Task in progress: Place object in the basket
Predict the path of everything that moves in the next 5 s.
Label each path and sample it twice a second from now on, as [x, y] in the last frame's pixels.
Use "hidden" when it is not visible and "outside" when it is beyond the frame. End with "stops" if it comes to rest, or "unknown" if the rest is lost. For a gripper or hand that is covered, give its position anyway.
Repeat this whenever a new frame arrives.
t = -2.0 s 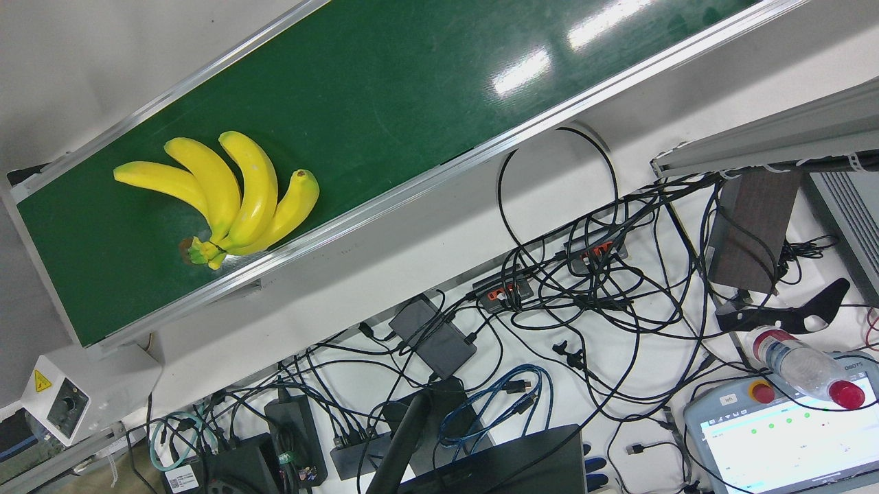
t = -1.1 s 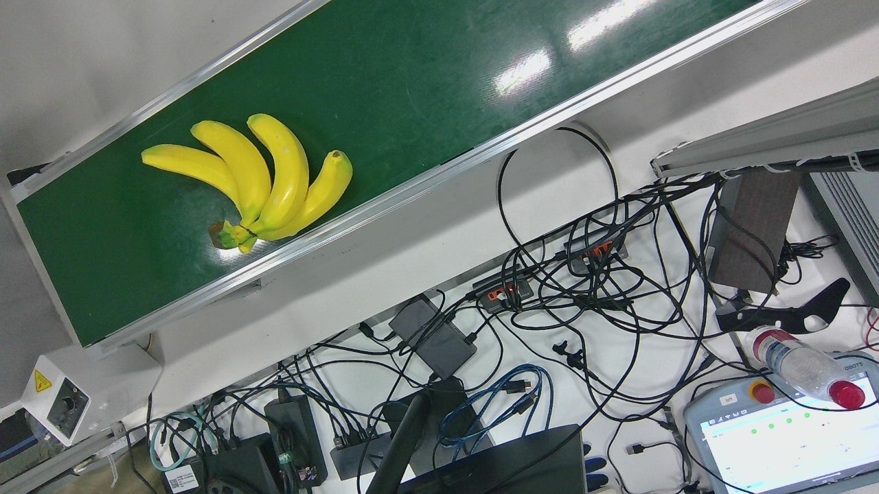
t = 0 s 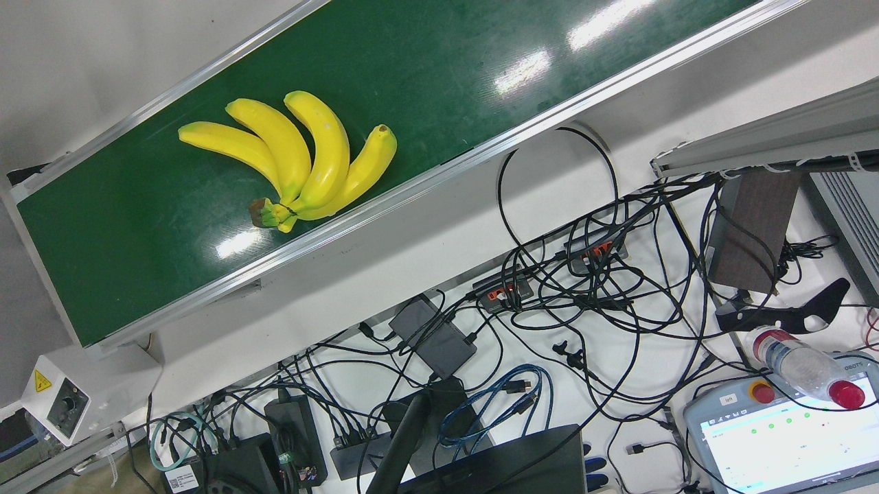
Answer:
yellow banana bunch: [298, 158] [316, 148] [335, 138] [354, 128] [373, 118] [394, 107] [414, 96] [435, 85] [456, 74] [478, 62] [500, 51]

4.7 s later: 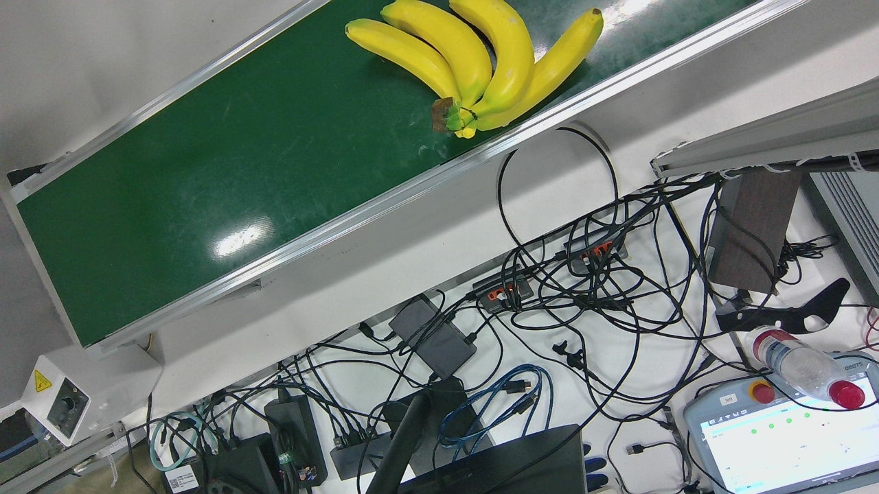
yellow banana bunch: [485, 59] [507, 48] [530, 37] [553, 26] [577, 18] [602, 12] [626, 6] [650, 2] [673, 1] [696, 0] hidden

